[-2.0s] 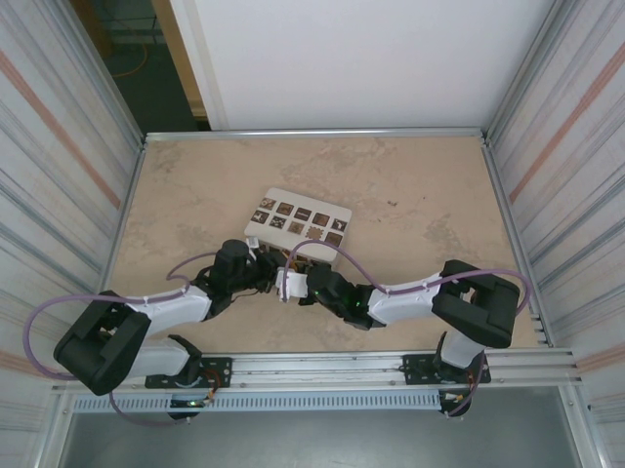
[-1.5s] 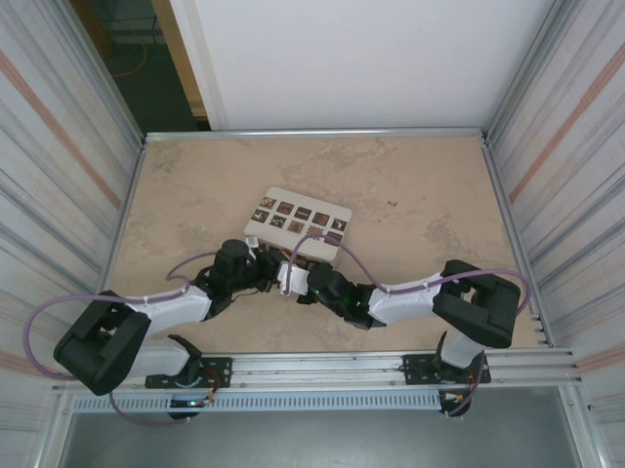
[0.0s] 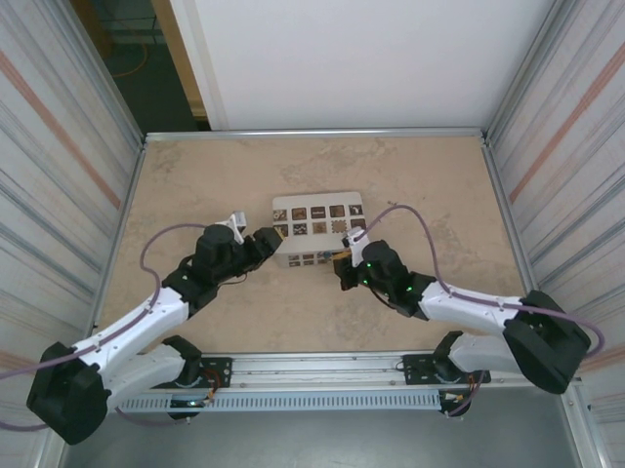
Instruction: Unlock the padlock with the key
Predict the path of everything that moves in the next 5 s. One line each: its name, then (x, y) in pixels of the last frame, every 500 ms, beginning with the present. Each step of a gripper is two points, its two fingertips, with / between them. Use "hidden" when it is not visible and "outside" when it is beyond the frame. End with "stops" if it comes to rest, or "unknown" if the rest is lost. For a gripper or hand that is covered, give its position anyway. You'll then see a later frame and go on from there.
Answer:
small blue padlock: (325, 255) (337, 262) (341, 268) (337, 271) (335, 265) stops
small silver key: (335, 256) (346, 267) (345, 276) (335, 280) (333, 274) stops
robot's left gripper: (274, 246)/(283, 237) (268, 233)/(281, 226) (268, 237)/(282, 229) (277, 239)/(290, 232) (279, 242)/(290, 236) (272, 241)/(284, 235) (293, 225)/(300, 223) (308, 235)/(312, 234) stops
robot's right gripper: (334, 259)/(334, 258) (355, 273)/(355, 273) (352, 279)/(354, 279) (348, 270)/(360, 272) (339, 246)/(356, 246) (344, 243)/(361, 241) (344, 252)/(356, 249) (336, 257)/(347, 253) (331, 255)/(342, 251) (327, 256)/(337, 252) (326, 257)/(334, 253)

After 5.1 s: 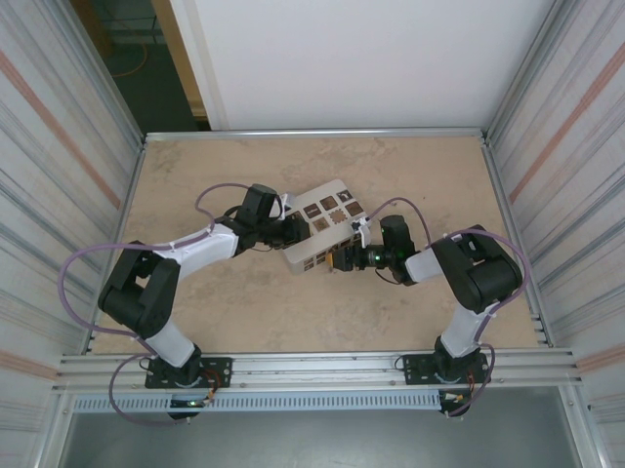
small blue padlock: (334, 261) (332, 261) (332, 261) (332, 261) (333, 261) (333, 259) (335, 254) (342, 245) (349, 246) (356, 247) (363, 248)
small silver key: (333, 270) (328, 268) (327, 269) (328, 268) (328, 268) (329, 266) (330, 261) (337, 252) (344, 252) (351, 252) (358, 254)
robot's left gripper: (308, 237)/(312, 235) (308, 237)/(312, 236) (309, 237)/(311, 236) (308, 238)/(310, 237) (307, 239)/(310, 238) (308, 239)/(310, 238) (308, 240)/(311, 239) (308, 239)/(310, 239) (306, 240)/(311, 238) (297, 239)/(306, 237) (256, 227)/(271, 225)
robot's right gripper: (326, 257)/(334, 253) (328, 258)/(333, 255) (331, 258)/(334, 257) (334, 255)/(334, 255) (334, 254)/(335, 254) (335, 252)/(336, 252) (338, 248)/(338, 248) (345, 239)/(346, 239) (354, 236)/(354, 236) (359, 240)/(359, 240) (367, 243)/(367, 243)

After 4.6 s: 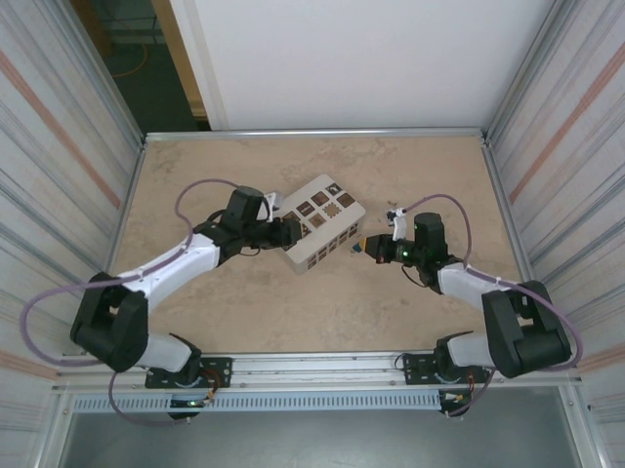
small blue padlock: (357, 247) (364, 248) (371, 250) (372, 256) (373, 264) (368, 280) (357, 298) (351, 304) (350, 308) stops
small silver key: (353, 253) (359, 254) (366, 256) (367, 264) (368, 273) (364, 290) (354, 309) (348, 315) stops
robot's left gripper: (291, 235)/(302, 233) (246, 227)/(263, 225) (223, 211)/(250, 223) (239, 229)/(262, 254) (244, 233)/(266, 263) stops
robot's right gripper: (361, 241)/(361, 241) (369, 243)/(369, 243) (374, 244)/(374, 244) (376, 246)/(376, 246) (375, 252)/(375, 252) (368, 274)/(369, 274) (356, 294)/(356, 294) (350, 298)/(351, 298) (348, 302)/(349, 302) (346, 300)/(352, 301) (354, 273)/(366, 273)

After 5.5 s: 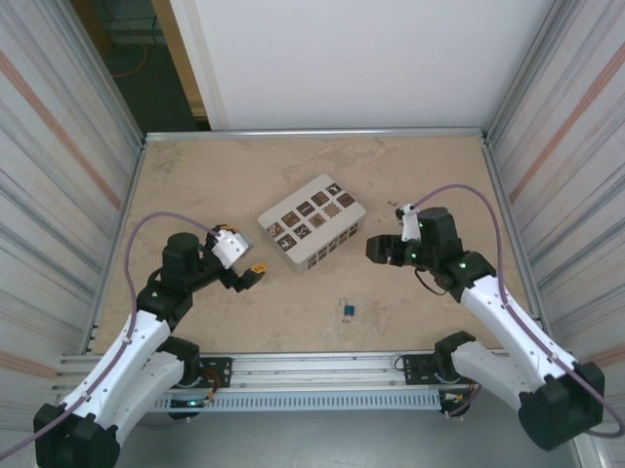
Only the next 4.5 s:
robot's left gripper: (241, 234)/(264, 264) (241, 234)/(264, 264) (242, 234)/(264, 264) (243, 236)/(265, 265) (239, 236)/(262, 264) (208, 221)/(242, 233) (192, 227)/(226, 232) (198, 218)/(231, 224) (190, 215)/(223, 218) (193, 217)/(226, 220)
robot's right gripper: (368, 244)/(387, 243) (403, 233)/(435, 234) (432, 237)/(466, 245) (421, 229)/(453, 234) (419, 223)/(451, 227) (418, 213)/(450, 216) stops

